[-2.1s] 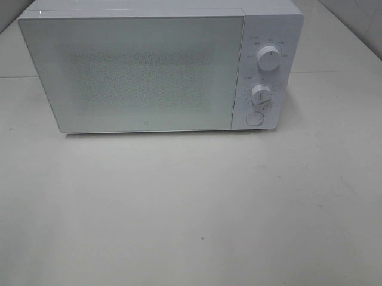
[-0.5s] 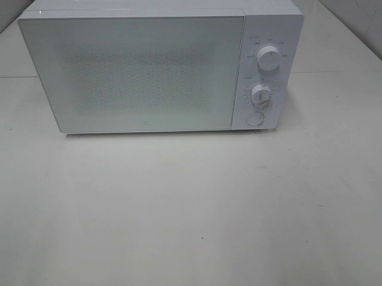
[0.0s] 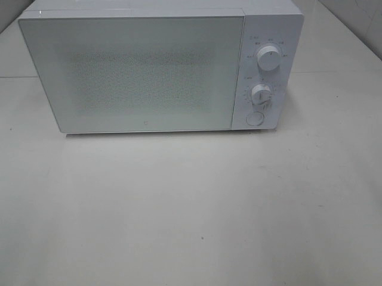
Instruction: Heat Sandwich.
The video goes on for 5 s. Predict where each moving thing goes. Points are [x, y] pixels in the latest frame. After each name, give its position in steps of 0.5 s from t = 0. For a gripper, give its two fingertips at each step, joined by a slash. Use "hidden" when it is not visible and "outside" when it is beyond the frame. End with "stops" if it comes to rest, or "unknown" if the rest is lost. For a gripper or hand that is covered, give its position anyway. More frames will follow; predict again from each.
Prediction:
right gripper: outside [374, 71]/[365, 52] [339, 102]/[337, 79] [302, 134]/[308, 110] [280, 149]/[285, 124] [286, 149]/[283, 121] [292, 149]/[281, 117] [286, 151]/[286, 126] [286, 143]/[285, 138] [264, 139]/[263, 135] [257, 125]/[257, 121]

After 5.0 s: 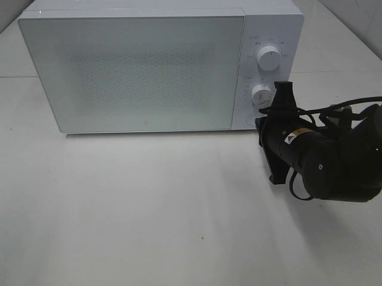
white microwave door: [137, 72] [137, 72] [137, 72] [137, 76] [129, 97] [96, 130] [78, 142] stops
right gripper: [257, 125]/[257, 121] [254, 120]/[254, 116] [252, 119]/[252, 115] [251, 120]/[251, 116] [251, 120]/[251, 116] [251, 120]/[251, 116] [250, 121]/[250, 117] [250, 128]/[250, 121] [249, 137]/[254, 123] [257, 146]/[270, 126] [273, 158]/[287, 133]

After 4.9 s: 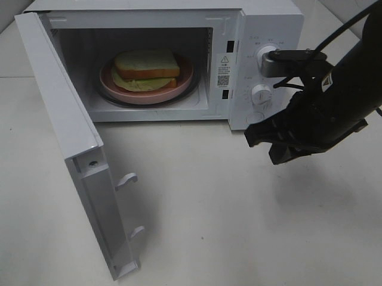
right gripper: [272, 156]/[286, 131] [276, 163]/[289, 139] [280, 171]/[292, 148] [272, 163]/[282, 141] [234, 131]/[242, 111] [195, 115]/[202, 96] [172, 111]/[176, 92] [158, 109]/[162, 89] [148, 106]/[152, 88] [148, 103]/[150, 91] [149, 101]/[150, 96]

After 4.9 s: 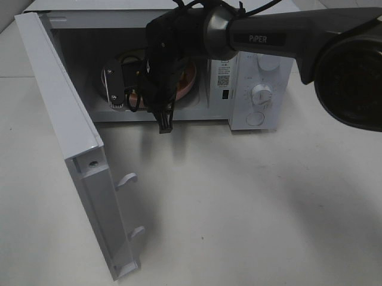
pink plate: [149, 77] [144, 81] [147, 86] [150, 92] [172, 102] [199, 116] [234, 130] [284, 132] [340, 126] [367, 132] [376, 146]
sandwich: [147, 69] [143, 73] [146, 79] [149, 85] [168, 94] [194, 106] [228, 119] [277, 120] [336, 115] hidden hidden
right gripper: [149, 101]/[150, 95] [152, 103]/[154, 98] [164, 107]/[166, 101] [175, 110]/[178, 104] [204, 120]/[207, 113] [241, 138]/[244, 129] [285, 155]/[288, 145] [330, 159]/[333, 149] [368, 156]/[369, 147] [379, 161]/[380, 152] [373, 170]/[375, 162]

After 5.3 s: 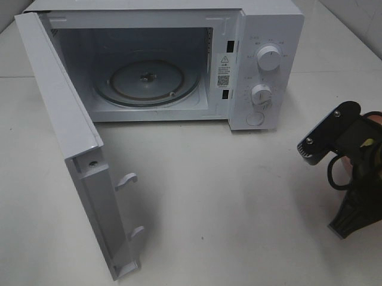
pink plate: [381, 154] hidden hidden hidden hidden [381, 184] stops
right gripper: [370, 176]/[373, 168] [381, 179]/[381, 171] [376, 184]/[377, 176] [369, 189]/[371, 182] [364, 199]/[368, 176] [358, 204]/[364, 171] [348, 194]/[356, 166] outside outside outside outside

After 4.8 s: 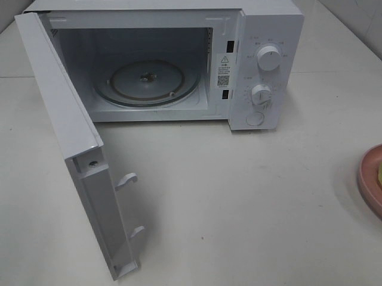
white microwave door: [78, 142] [78, 142] [78, 142] [78, 142] [78, 142] [78, 142] [78, 142] [78, 142] [78, 142] [130, 105] [135, 87]
left gripper: outside outside outside outside outside outside outside outside [39, 136]/[32, 101] [100, 125]/[93, 94] [153, 105]/[139, 77]

